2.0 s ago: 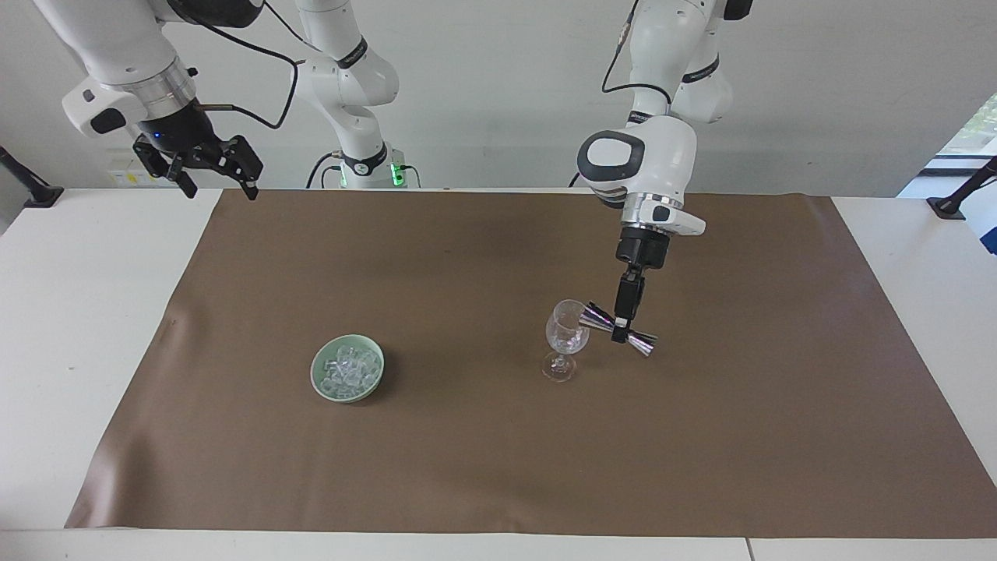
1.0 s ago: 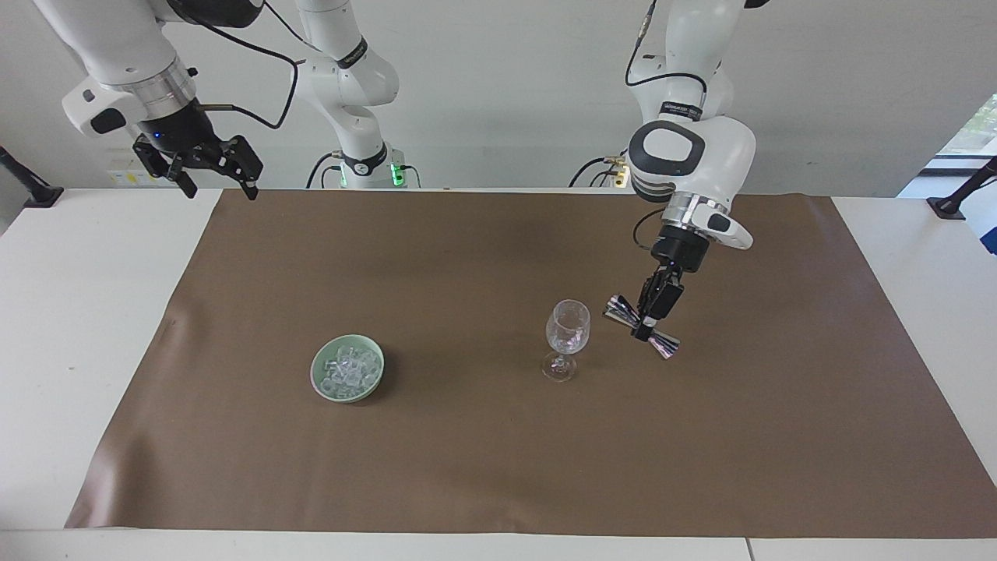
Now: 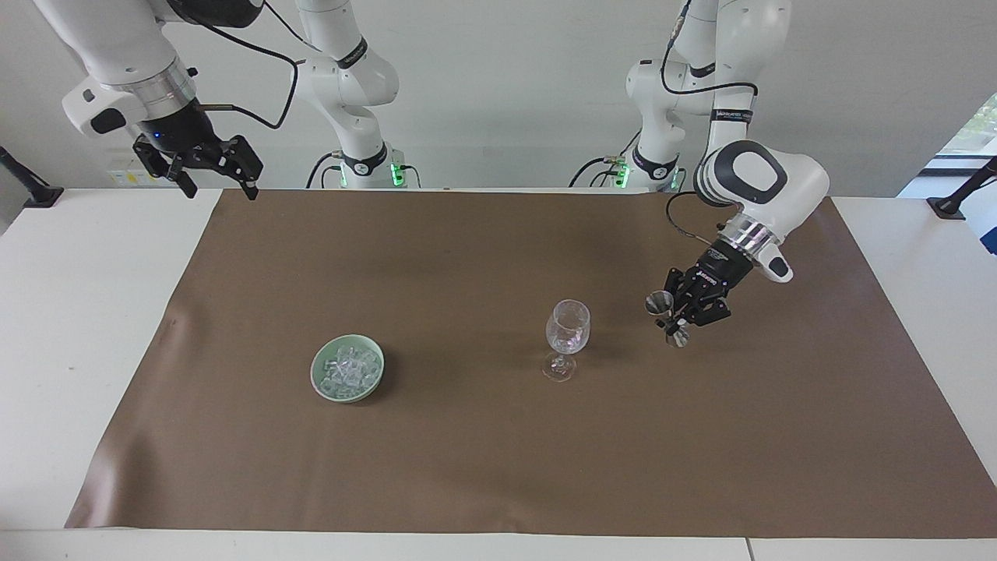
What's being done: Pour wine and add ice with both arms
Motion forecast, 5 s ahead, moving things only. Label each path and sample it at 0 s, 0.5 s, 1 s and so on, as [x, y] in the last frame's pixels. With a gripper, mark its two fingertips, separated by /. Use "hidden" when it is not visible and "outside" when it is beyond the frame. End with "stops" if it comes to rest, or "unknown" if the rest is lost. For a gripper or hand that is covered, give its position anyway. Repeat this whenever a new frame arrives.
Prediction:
metal jigger: [668, 318] [693, 313] [716, 315] [724, 322] [726, 328] [728, 332] [731, 336] stops
robot's left gripper: [671, 334]/[663, 327] [695, 332]/[687, 324] [717, 328]/[709, 320] [723, 339]/[716, 331] [719, 342]/[712, 334] [727, 343]/[720, 335] [727, 349]/[720, 341] [730, 353]/[723, 344] stops
robot's right gripper: [194, 193]/[251, 195] [192, 193]/[249, 195] [192, 193]/[249, 195] [234, 220]/[289, 223] [301, 307]/[350, 309] [313, 346]/[359, 348] [319, 360]/[359, 362] [320, 365]/[358, 369] [328, 368]/[358, 373] [337, 368]/[366, 373] [338, 369]/[363, 373]

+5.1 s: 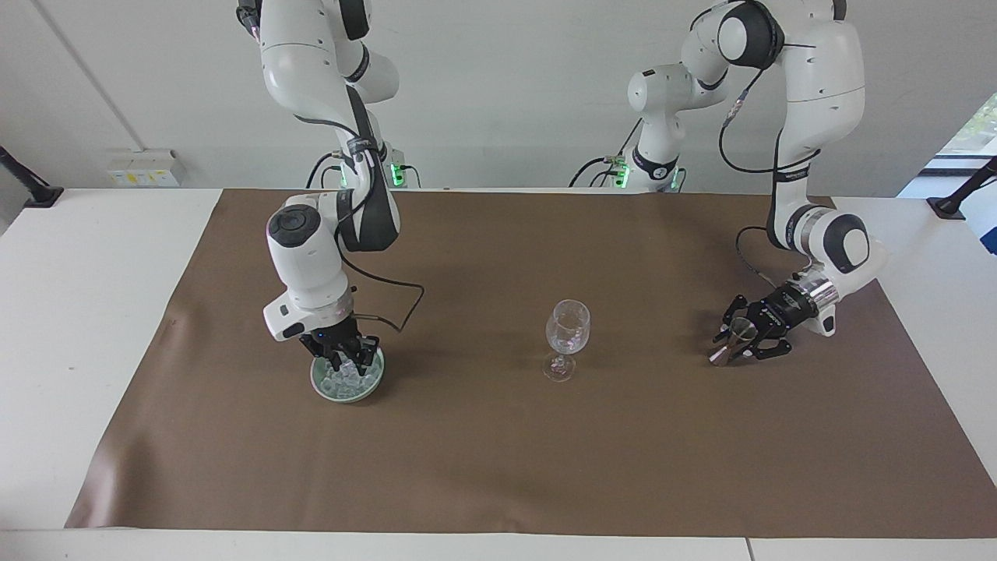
clear ice cube: [347, 371] [347, 371] [342, 363] [396, 341] [486, 320] [548, 295] [567, 299] [583, 304] [575, 310] stops
robot's left gripper: [734, 360]/[719, 343] [752, 366]/[721, 332] [795, 360]/[763, 326] [842, 346]/[810, 313] [865, 321]/[839, 292] [861, 296]/[850, 271] [823, 280]/[842, 262] [803, 250]/[845, 240] [765, 232]/[817, 228] [758, 223]/[810, 220] [764, 212]/[818, 212]
robot's right gripper: [339, 369]/[362, 373] [343, 370]/[357, 372] [336, 361]/[351, 363] [392, 339]/[407, 341] [480, 320]/[496, 321] [542, 295]/[559, 292] [567, 294]/[584, 290] [576, 306]/[593, 303] [568, 311]/[585, 309] stops

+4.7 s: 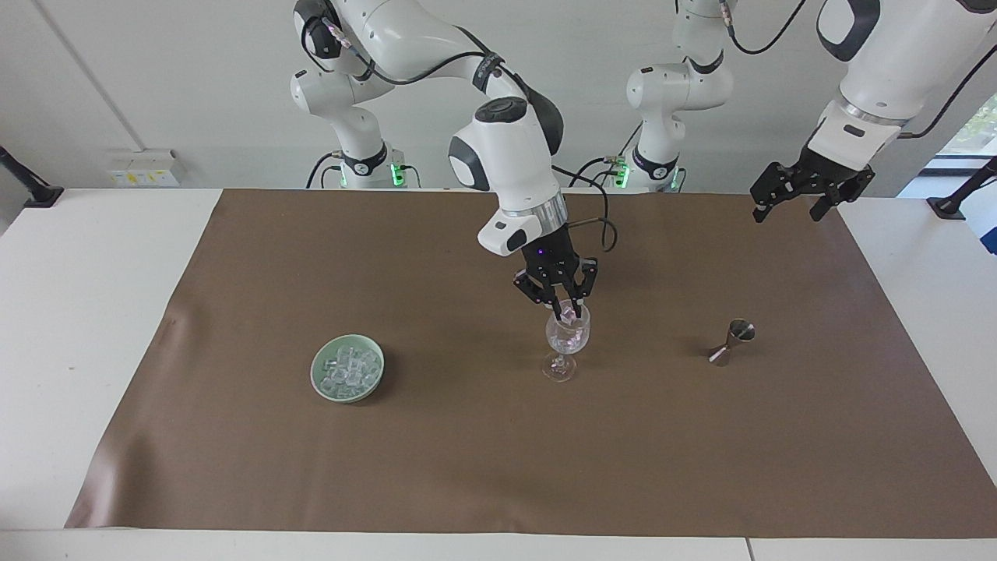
clear ice cube: [567, 315] [573, 313] [573, 312] [568, 324] [568, 336] stops
robot's left gripper: [762, 217]/[815, 215] [765, 212]/[819, 212] [771, 207]/[826, 206] stops
robot's right gripper: [562, 317]/[578, 315] [567, 314]/[583, 311] [568, 313]/[583, 311] [565, 314]/[584, 311] [564, 313]/[585, 310] [537, 281]/[564, 277] [364, 258]/[414, 255] [262, 230]/[323, 226] [246, 224]/[306, 221] [220, 207]/[280, 207] [215, 207]/[275, 207]

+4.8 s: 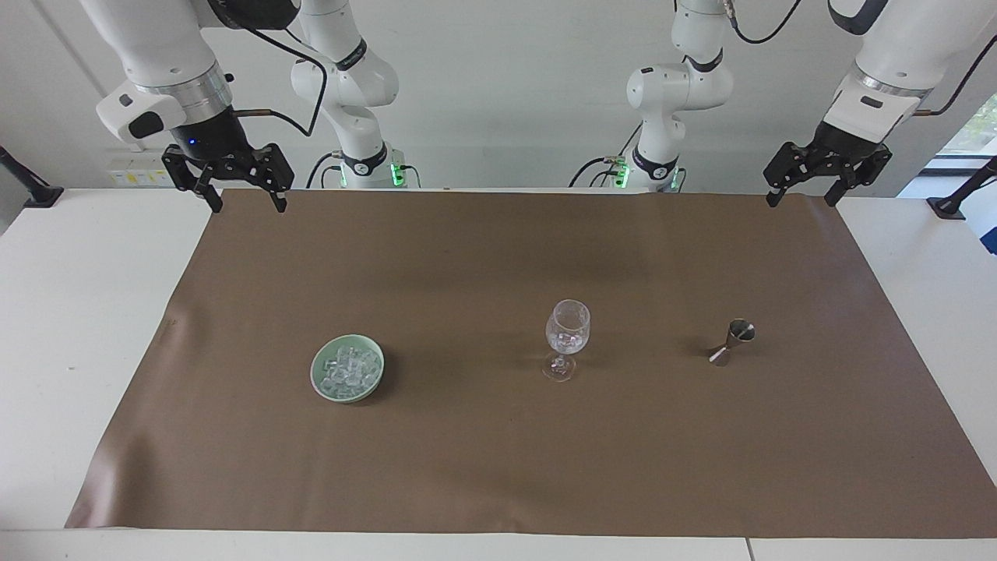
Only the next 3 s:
robot's right gripper: [220, 207]/[280, 207] [214, 203]/[274, 204] [190, 188]/[247, 191] [193, 174]/[251, 176] [199, 175]/[256, 177] [200, 174]/[258, 176] [207, 175]/[265, 175]

